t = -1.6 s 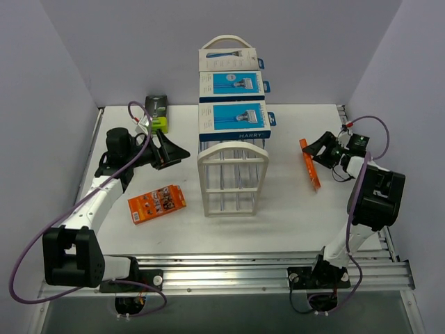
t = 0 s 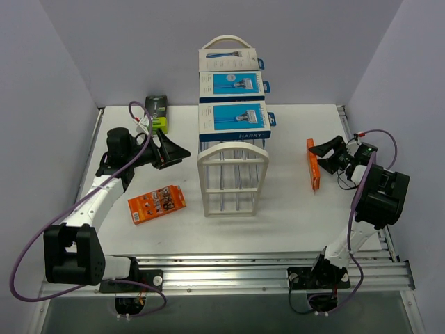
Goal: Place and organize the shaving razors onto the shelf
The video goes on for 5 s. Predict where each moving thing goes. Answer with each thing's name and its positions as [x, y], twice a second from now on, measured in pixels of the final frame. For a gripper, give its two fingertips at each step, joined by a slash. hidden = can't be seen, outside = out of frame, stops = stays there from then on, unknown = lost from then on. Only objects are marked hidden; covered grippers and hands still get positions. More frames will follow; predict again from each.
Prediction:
orange razor pack: [313, 164] [315, 165] [318, 166] [321, 168] [324, 171] [313, 174] [302, 177] [285, 179] [275, 180] [267, 178] [261, 177]
robot's right gripper: [311, 150]/[317, 161] [314, 151]/[321, 163] [319, 151]/[324, 163] [325, 153]/[330, 166] [332, 156]/[336, 170] [326, 160]/[330, 175] [305, 163]/[312, 171] [278, 169]/[296, 176] [264, 176]/[286, 178] [259, 173]/[278, 175] [271, 171]/[273, 171]

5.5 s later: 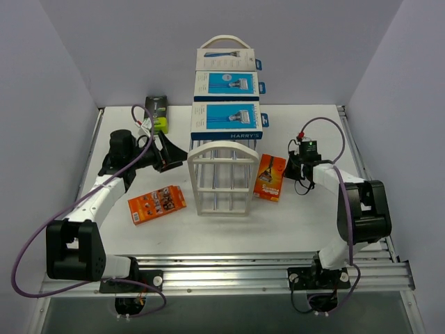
orange razor pack: [269, 178] [270, 178] [270, 178] [270, 178] [270, 178] [270, 178] [270, 177] [270, 177] [272, 177] [296, 169] [309, 160]
robot's right gripper: [283, 174]/[285, 175] [288, 174]/[294, 176] [268, 181]/[287, 192] [271, 185]/[281, 201] [265, 189]/[271, 204] [265, 189]/[269, 201] [264, 194]/[267, 203] [265, 194]/[266, 201] [269, 195]/[269, 197] [283, 175]/[283, 176] [313, 156]/[314, 158]

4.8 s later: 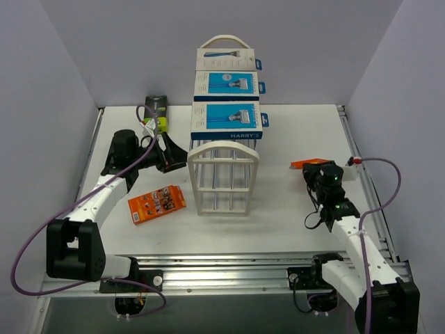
orange razor pack: [311, 164] [307, 155] [288, 158] [291, 158] [290, 165] [288, 168] [288, 172] [290, 175] [289, 171] [297, 163] [306, 132]
robot's right gripper: [305, 164]/[306, 165] [309, 154]/[310, 155] [298, 162]/[299, 163] [302, 151]/[304, 152] [295, 161]/[296, 162] [294, 165]/[295, 166] [294, 168]/[296, 169] [294, 168]/[297, 170] [295, 168]/[298, 171] [300, 168]/[301, 169] [309, 135]/[311, 136]

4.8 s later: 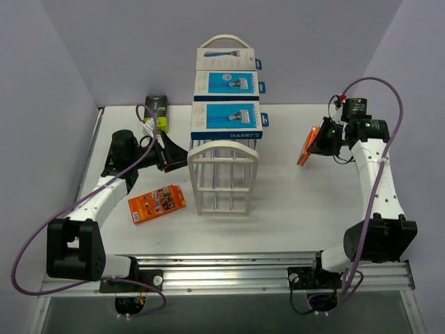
orange razor pack: [309, 145] [300, 105] [279, 109] [270, 113] [261, 122] [259, 128] [265, 133] [270, 130] [262, 128] [249, 131] [241, 136]
robot's left gripper: [188, 162]/[194, 156] [187, 165]/[195, 159] [186, 166]/[195, 160] [185, 167]/[195, 161] [185, 168]/[195, 162] [185, 168]/[195, 162] [186, 169]/[196, 163] stops
robot's right gripper: [307, 150]/[309, 151] [300, 115]/[301, 116] [280, 118]/[281, 119] [274, 123]/[275, 124] [265, 136]/[265, 136] [264, 142]/[264, 142] [271, 149]/[272, 149] [276, 145]/[277, 145] [266, 137]/[266, 137] [254, 146]/[254, 146] [251, 150]/[250, 151]

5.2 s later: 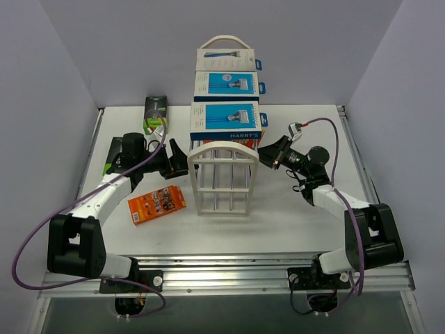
orange razor pack: [241, 136] [241, 135] [236, 131] [232, 129] [232, 128] [233, 128] hidden hidden hidden hidden hidden
robot's right gripper: [250, 151]/[250, 152] [252, 149]/[253, 150] [249, 145]/[249, 146] [246, 136]/[250, 140] [248, 136]/[252, 140] [250, 136]/[251, 137] [249, 130]/[250, 131] [248, 123]/[249, 124] stops

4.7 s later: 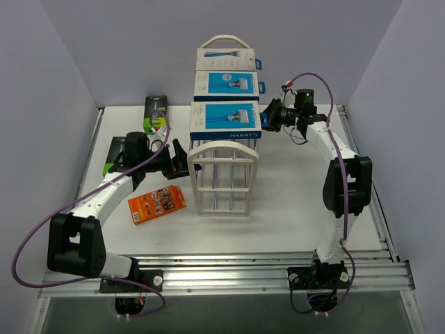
robot's left gripper: [191, 172]/[201, 166] [191, 172]/[201, 166] [191, 172]/[201, 166] [188, 171]/[199, 166] [158, 168]/[178, 162] [139, 178]/[161, 173] [145, 188]/[166, 184] [147, 191]/[168, 187] [150, 191]/[168, 187] [155, 186]/[159, 184] [158, 184]/[158, 184]
robot's right gripper: [250, 123]/[251, 124] [249, 122]/[251, 124] [248, 115]/[255, 126] [272, 114]/[279, 129] [270, 155]/[280, 169] [270, 163]/[281, 175] [269, 164]/[282, 175] [267, 176]/[282, 186] [268, 181]/[283, 189] stops

